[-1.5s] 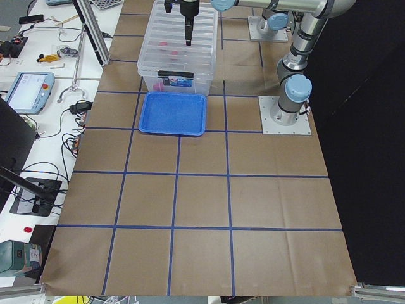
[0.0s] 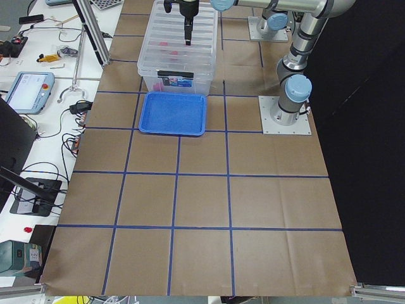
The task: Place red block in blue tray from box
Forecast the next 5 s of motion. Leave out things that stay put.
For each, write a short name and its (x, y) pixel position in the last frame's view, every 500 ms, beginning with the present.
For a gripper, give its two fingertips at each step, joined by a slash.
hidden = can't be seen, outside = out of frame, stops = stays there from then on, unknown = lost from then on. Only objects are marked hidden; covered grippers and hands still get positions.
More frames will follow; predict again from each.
clear plastic box lid: (180, 34) (180, 34) (180, 34) (180, 34) (180, 34) (180, 34) (181, 32) (181, 29) (181, 25) (182, 22) (183, 19)
robot's right gripper: outside outside outside (192, 0)/outside (195, 5)/outside (196, 7)/outside (195, 4)/outside (195, 1)/outside outside outside outside

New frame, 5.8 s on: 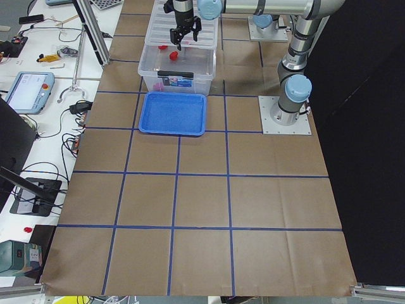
clear plastic box lid: (184, 14) (184, 11) (184, 8) stops
robot's left gripper: (180, 50)/(195, 41) (173, 50)/(189, 45) (171, 52)/(188, 51) (173, 56)/(189, 56) (177, 67)/(193, 66) (181, 75)/(196, 74) (182, 78)/(196, 78) (181, 80)/(194, 80) (183, 80)/(189, 79) (178, 65)/(184, 65) (175, 59)/(182, 59)

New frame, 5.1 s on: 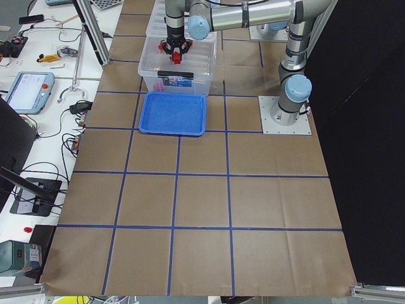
red block: (177, 58) (174, 78) (172, 94) (173, 103) (173, 113) stops
robot's left gripper: (174, 61)/(181, 61) (169, 80)/(176, 80) (170, 96)/(176, 96) (170, 108)/(176, 109) (172, 113)/(178, 113) (167, 111)/(180, 112) (163, 98)/(180, 96) (166, 75)/(183, 67) (173, 57)/(186, 46) (186, 53)/(192, 41) (189, 48)/(191, 36)

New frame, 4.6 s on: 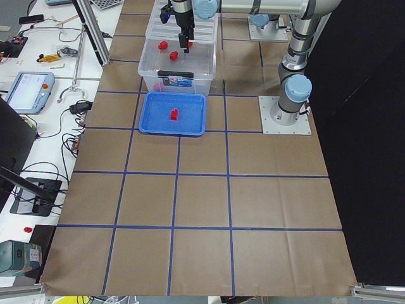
clear plastic box lid: (184, 9) (184, 12) (183, 15) (182, 18) (182, 21) (181, 24) (181, 28) (181, 31) (180, 33) stops
robot's left gripper: (187, 53)/(192, 41) (188, 48)/(190, 36) (185, 45)/(187, 32) stops
robot's right gripper: outside outside outside outside outside outside outside (200, 1)/outside (200, 2)/outside (200, 2)/outside outside

